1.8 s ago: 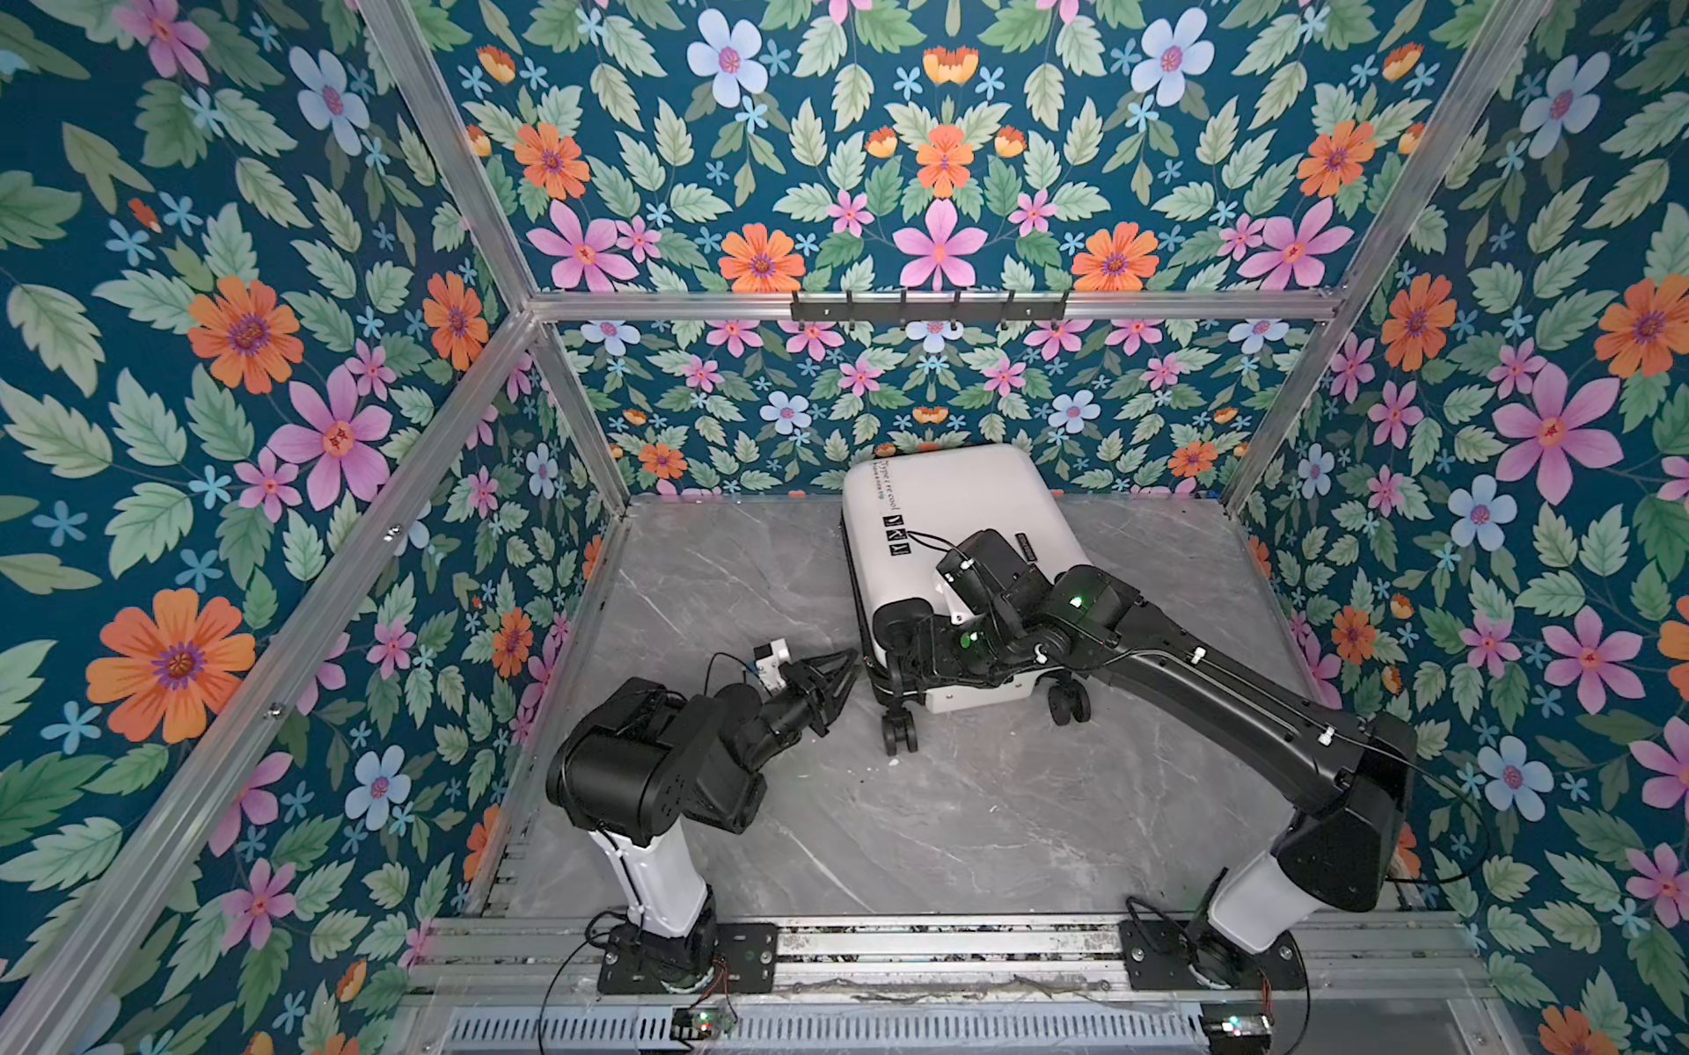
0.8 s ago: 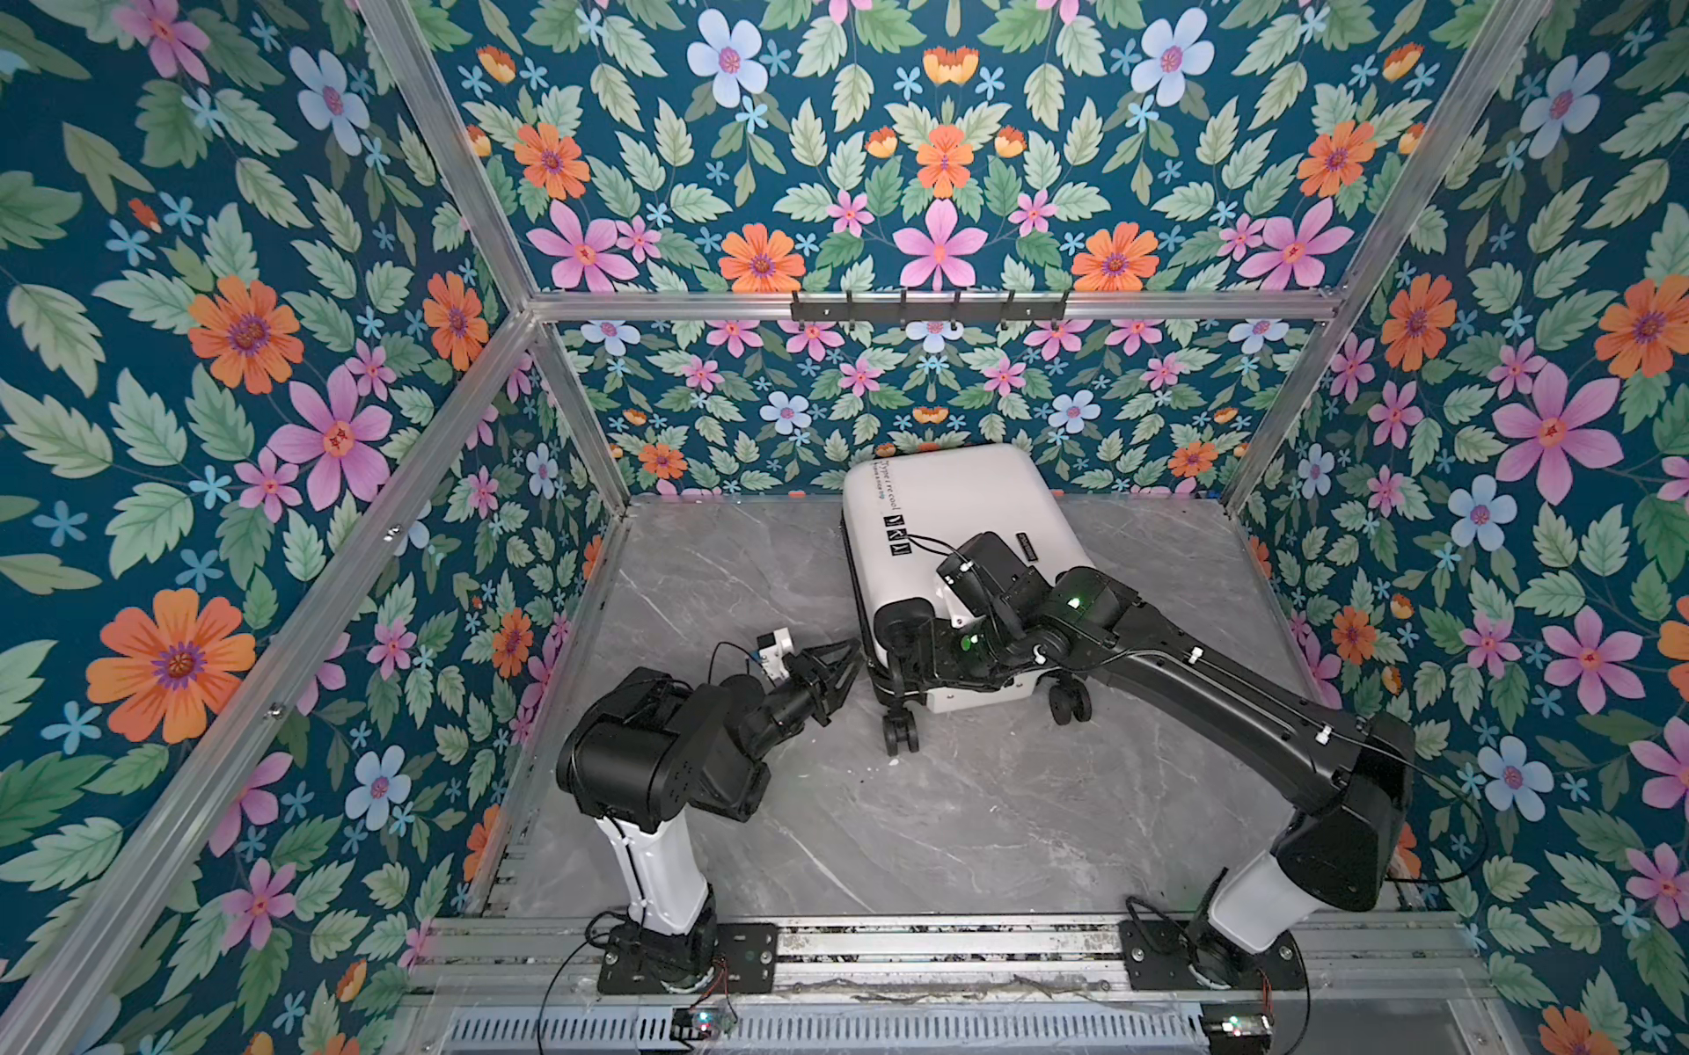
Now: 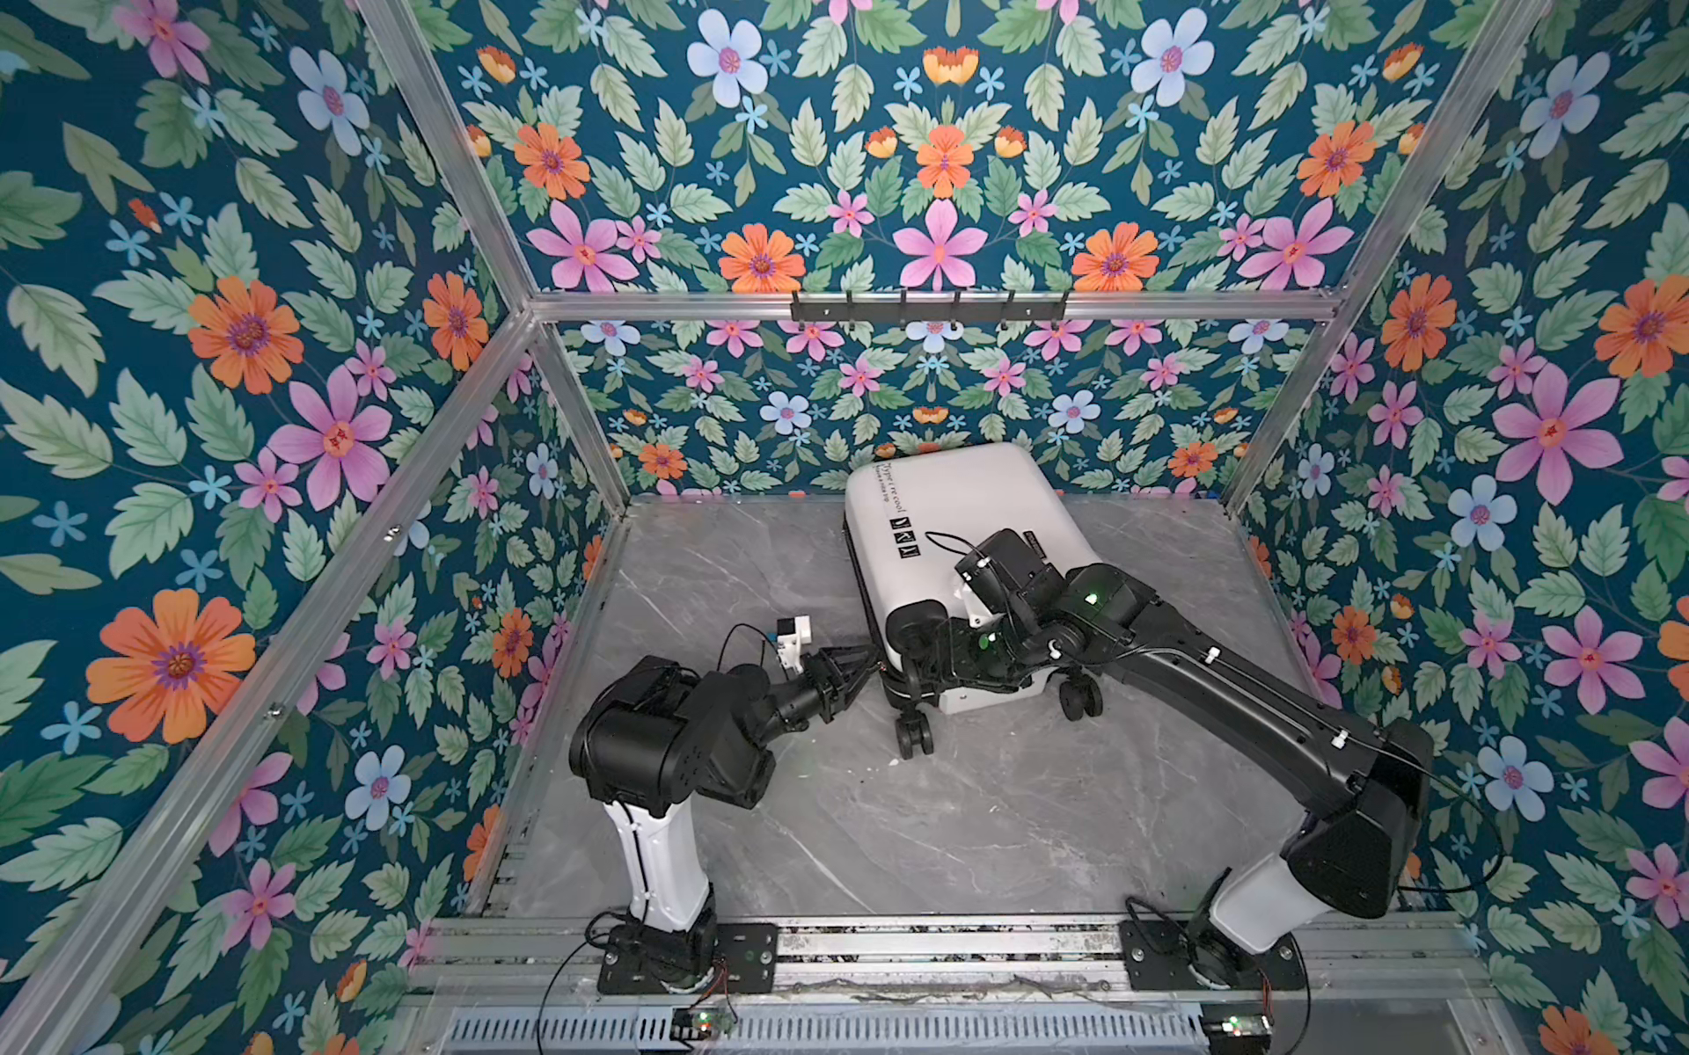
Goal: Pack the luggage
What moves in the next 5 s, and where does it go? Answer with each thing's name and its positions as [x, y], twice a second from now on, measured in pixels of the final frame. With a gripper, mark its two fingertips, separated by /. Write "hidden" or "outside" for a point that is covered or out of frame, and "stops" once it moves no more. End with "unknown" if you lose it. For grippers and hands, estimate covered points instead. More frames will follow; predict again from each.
robot's right gripper: [925, 673]/[958, 678] [954, 664]/[987, 670] [1020, 710]/[1050, 723] [1017, 710]/[1045, 725] [1010, 705]/[1037, 720] [1011, 708]/[1038, 723] [1005, 704]/[1033, 719] [919, 683]/[972, 689] [901, 689]/[956, 689] [904, 668]/[930, 668] [894, 642]/[920, 646]

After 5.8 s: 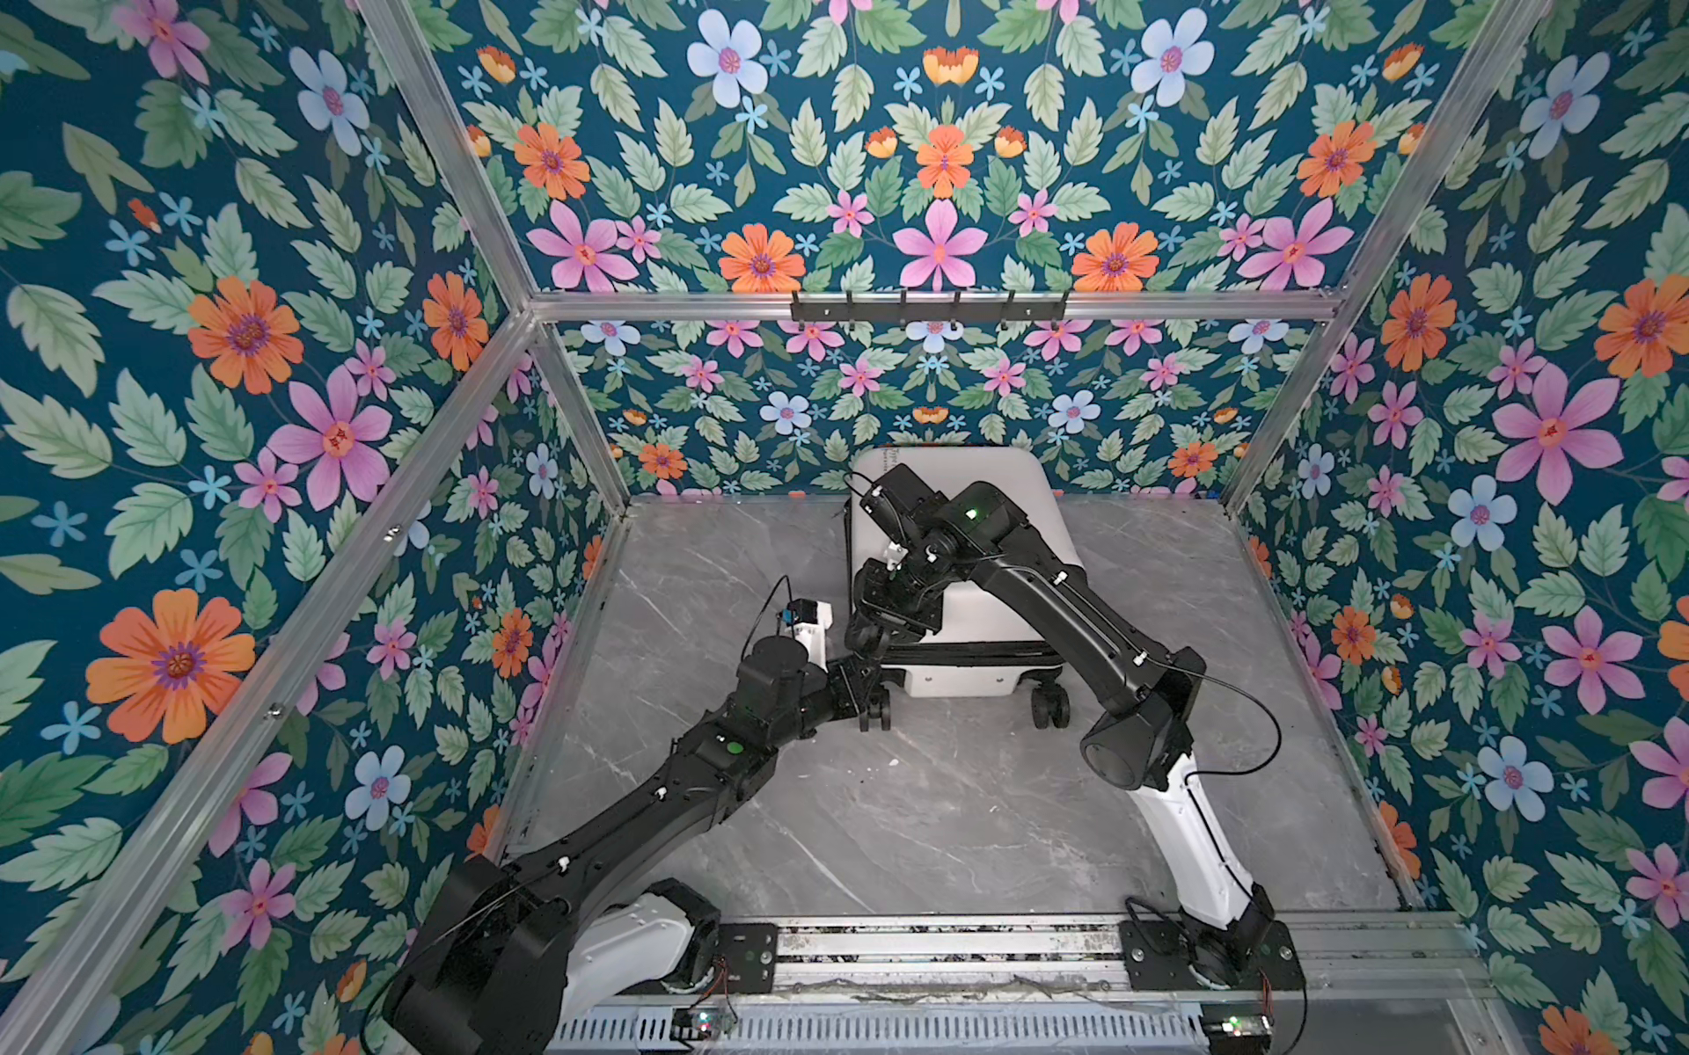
white wheeled suitcase: [963, 575] [963, 578] [934, 578] [934, 578] [910, 578] [885, 578] [862, 578] [844, 581] [839, 586] [813, 585] [794, 583]
robot's left gripper: [882, 666]/[882, 666] [870, 670]/[870, 670] [831, 653]/[832, 653] [831, 655]/[831, 655] [829, 657]/[829, 657] [824, 664]/[824, 664] [852, 673]/[852, 673] [926, 681]/[926, 681] [901, 692]/[901, 692] [812, 704]/[812, 704] [769, 699]/[770, 699]
robot's right gripper: [857, 625]/[881, 634] [901, 585]/[951, 602] [1053, 663]/[1117, 668] [998, 647]/[1057, 652] [1014, 654]/[1036, 656] [970, 636]/[996, 643] [912, 645]/[937, 653] [902, 643]/[926, 653] [932, 585]/[975, 608] [993, 581]/[1023, 601] [954, 574]/[974, 590]

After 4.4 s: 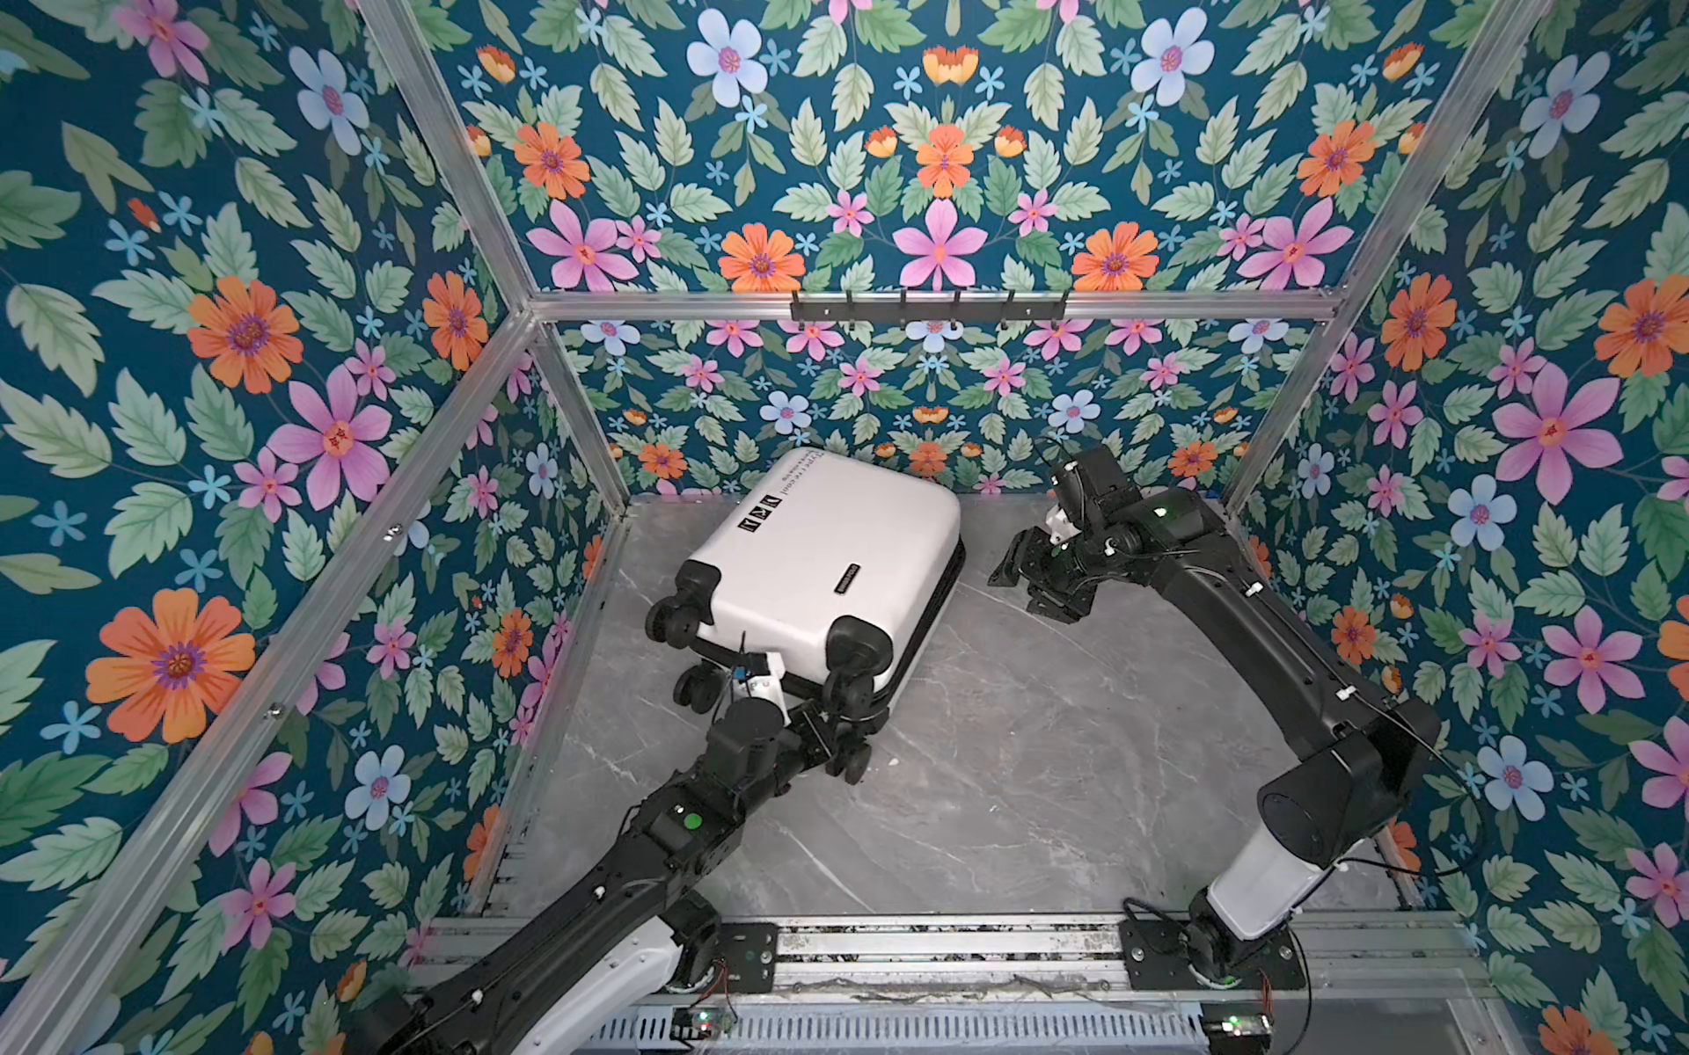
white wheeled suitcase: [818, 586] [794, 583] [794, 583] [794, 583] [829, 575] [912, 569] [966, 572] stops
robot's left gripper: [836, 704]/[836, 704] [770, 700]/[770, 700] [770, 699]/[770, 699] [774, 698]/[774, 698] [783, 688]/[783, 688] [826, 642]/[826, 642] [843, 633]/[843, 633] stops
robot's right gripper: [992, 582]/[1028, 606] [966, 575]/[987, 592] [941, 568]/[954, 581] [934, 578]/[945, 589] [961, 595]/[964, 598] [1036, 664]/[1038, 668] [1047, 661]/[1073, 694] [907, 631]/[933, 652] [872, 609]/[914, 616] [863, 641]/[905, 656] [819, 627]/[855, 658]

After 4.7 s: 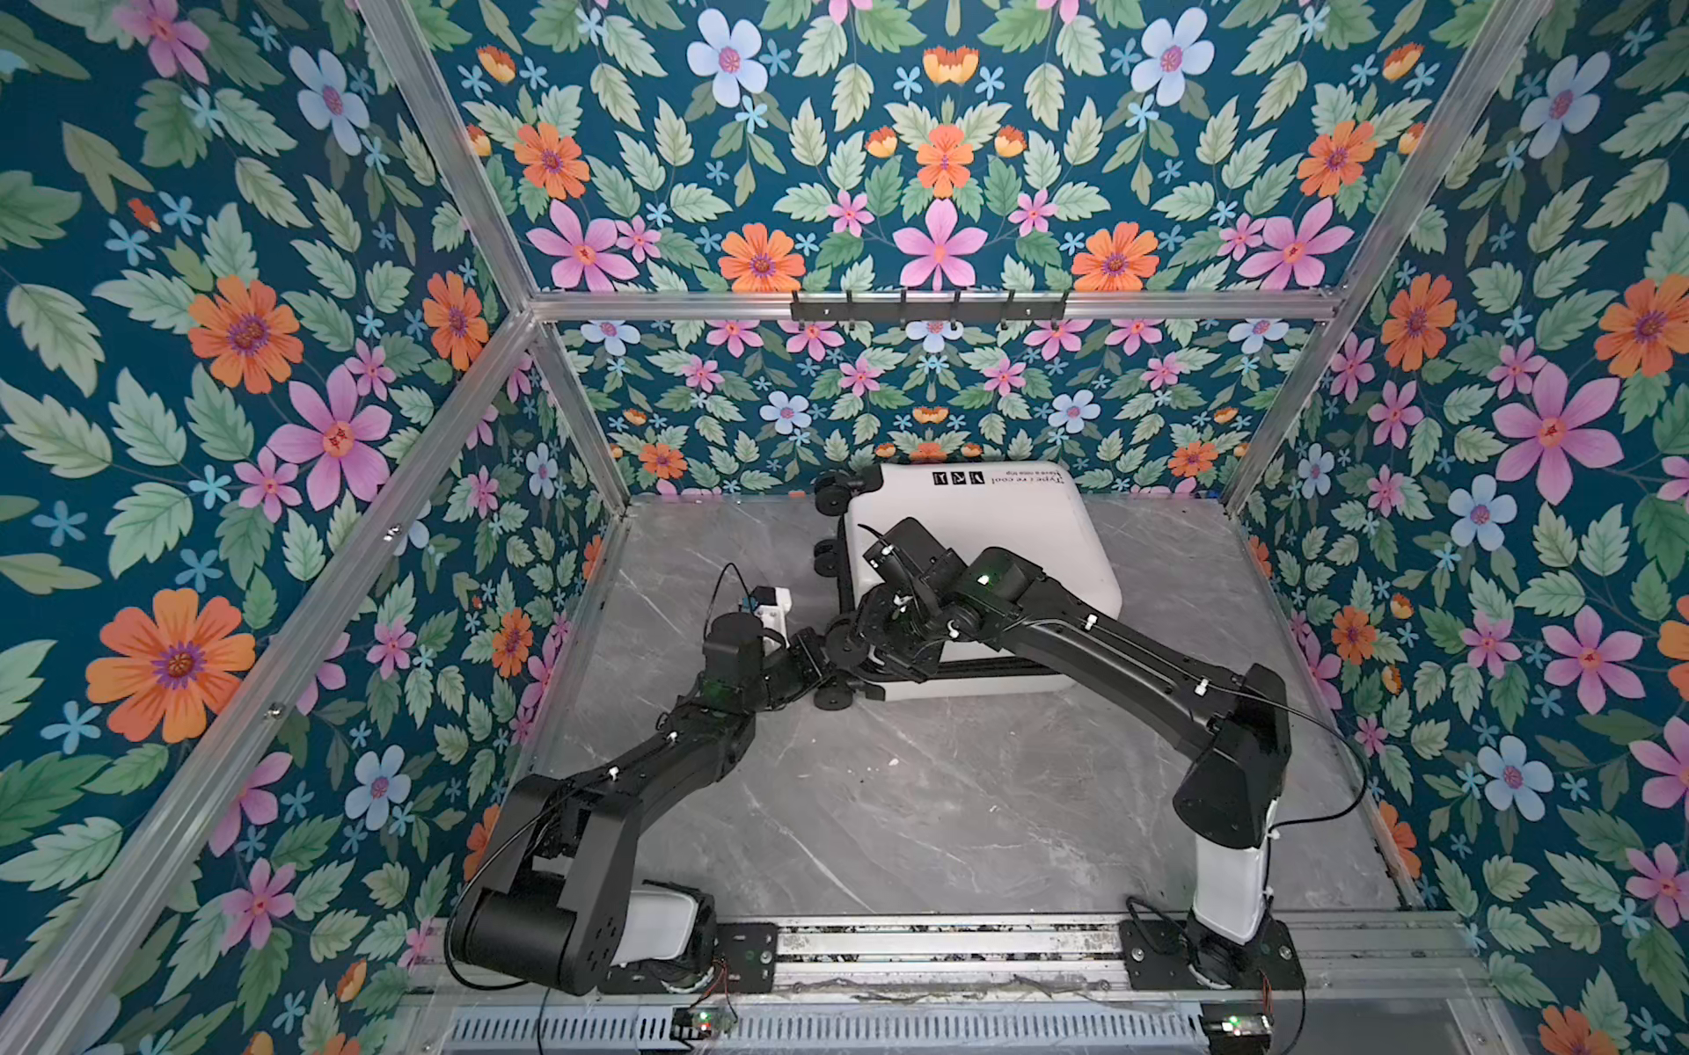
white wheeled suitcase: [968, 575] [968, 577] [968, 578] [967, 576] [953, 571] [940, 560] [929, 551] [924, 553] [921, 554] [927, 554] [939, 553]
robot's left gripper: [847, 642]/[847, 642] [849, 645]/[849, 645] [850, 646]/[850, 646] [844, 644]/[844, 644] [835, 651]/[835, 651] [825, 657]/[825, 657] [844, 645]/[844, 645] [762, 680]/[783, 666] [761, 679]/[785, 671] [777, 640]/[804, 640] [835, 640]/[863, 651]
robot's right gripper: [846, 642]/[885, 663] [835, 633]/[869, 666] [840, 618]/[871, 655] [845, 627]/[862, 648] [827, 608]/[845, 633] [802, 589]/[820, 614] [792, 575]/[810, 600] [777, 571]/[800, 608] [847, 576]/[871, 611] [1001, 658]/[1025, 692] [1049, 679]/[1073, 714]

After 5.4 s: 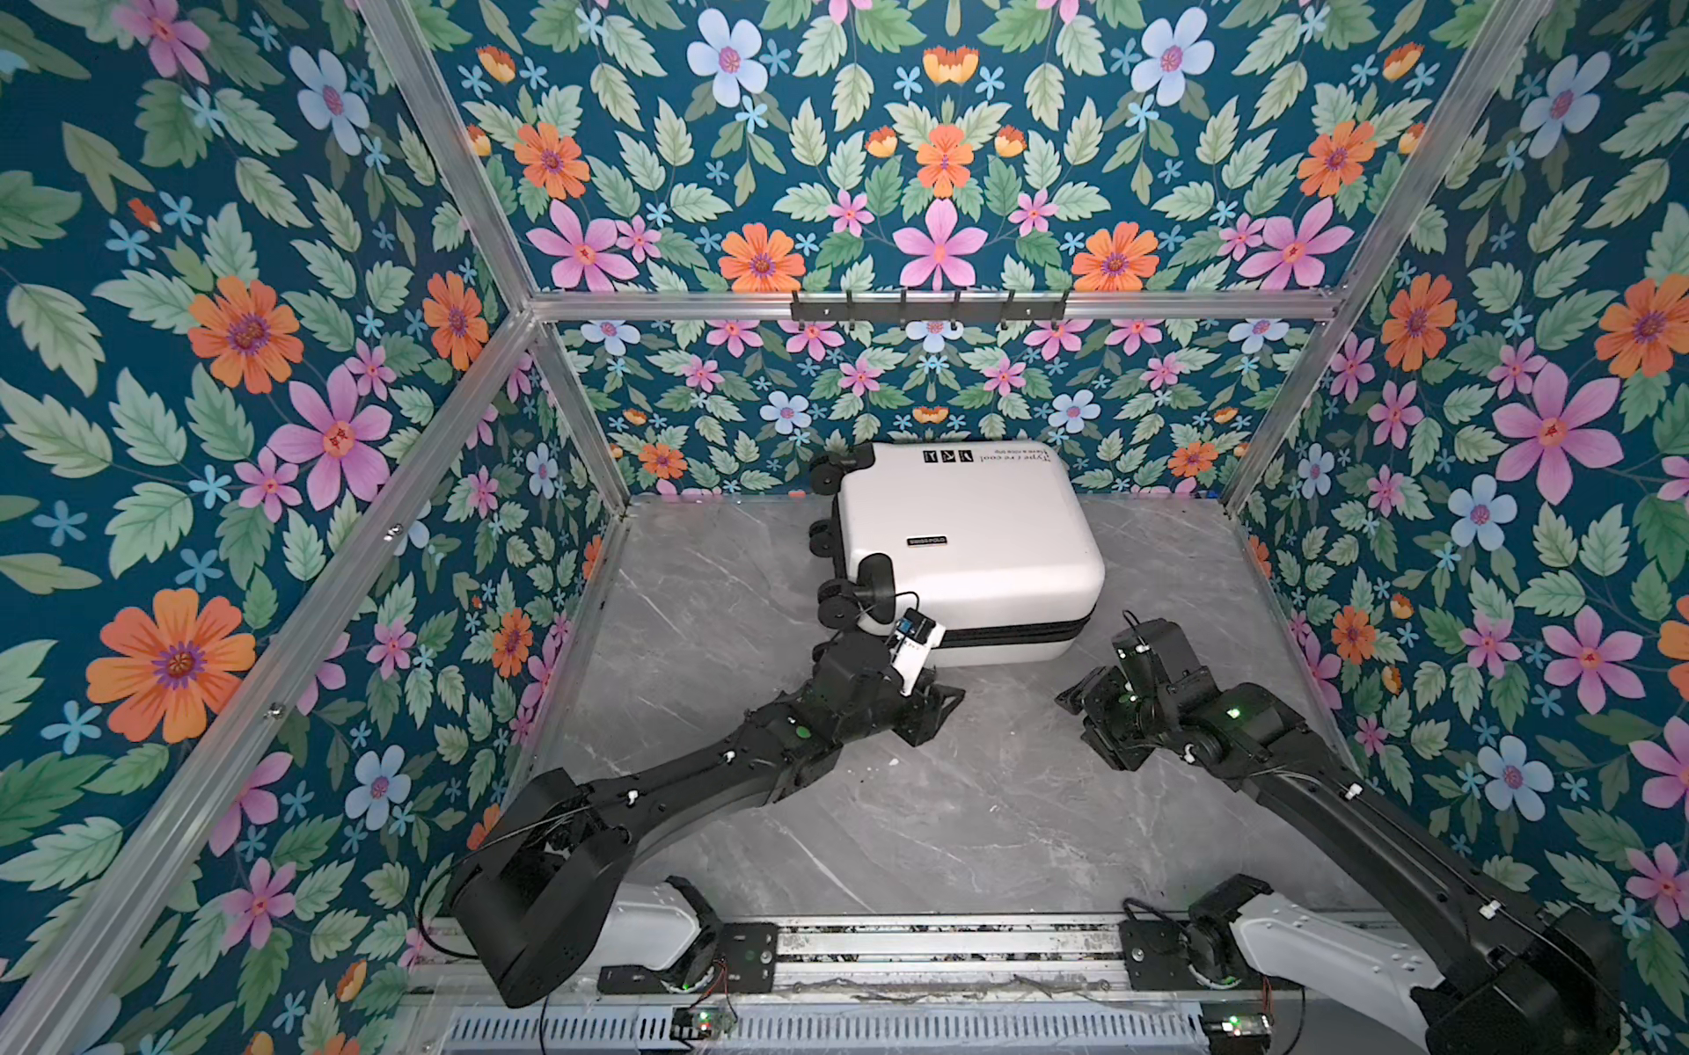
white wheeled suitcase: [958, 551] [961, 554] [961, 554] [963, 554] [986, 552] [1005, 555] stops
robot's left gripper: [933, 674]/[959, 691] [808, 587]/[850, 601] [812, 597]/[842, 615] [827, 595]/[855, 616] [864, 598]/[891, 628] [914, 635]/[941, 670] [898, 616]/[925, 651] [927, 615]/[949, 647] [942, 624]/[956, 643] stops
robot's right gripper: [1058, 700]/[1082, 734] [1015, 698]/[1041, 723] [998, 693]/[1024, 715] [994, 696]/[1021, 718] [992, 701]/[1019, 723] [1023, 700]/[1049, 724] [1033, 708]/[1058, 728] [1004, 710]/[1024, 724] [971, 665]/[986, 679] [967, 668]/[981, 683] [953, 686]/[974, 697]

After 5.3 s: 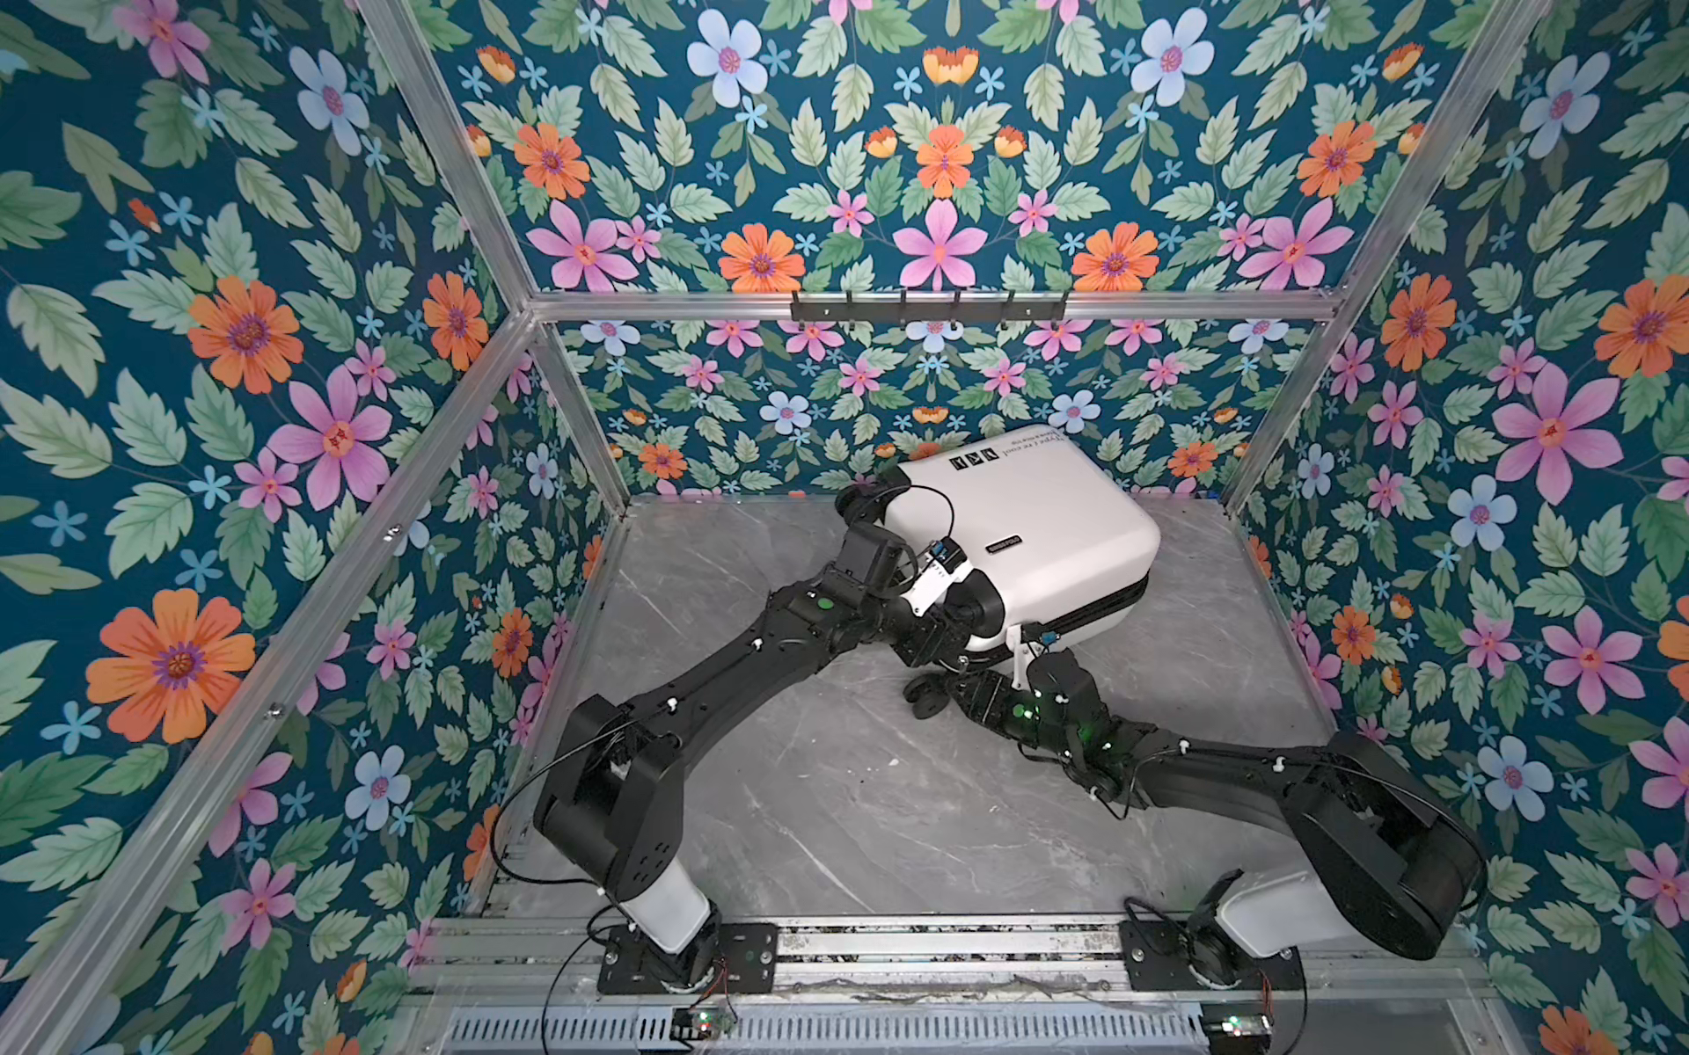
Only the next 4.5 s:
robot's right gripper: [948, 683]/[965, 692] [951, 665]/[961, 672] [951, 664]/[957, 669] [953, 659]/[954, 660] [958, 663]/[958, 663] [1018, 673]/[1019, 674] [986, 666]/[1005, 676] [986, 676]/[1019, 700] [979, 665]/[997, 675] [959, 658]/[978, 667]

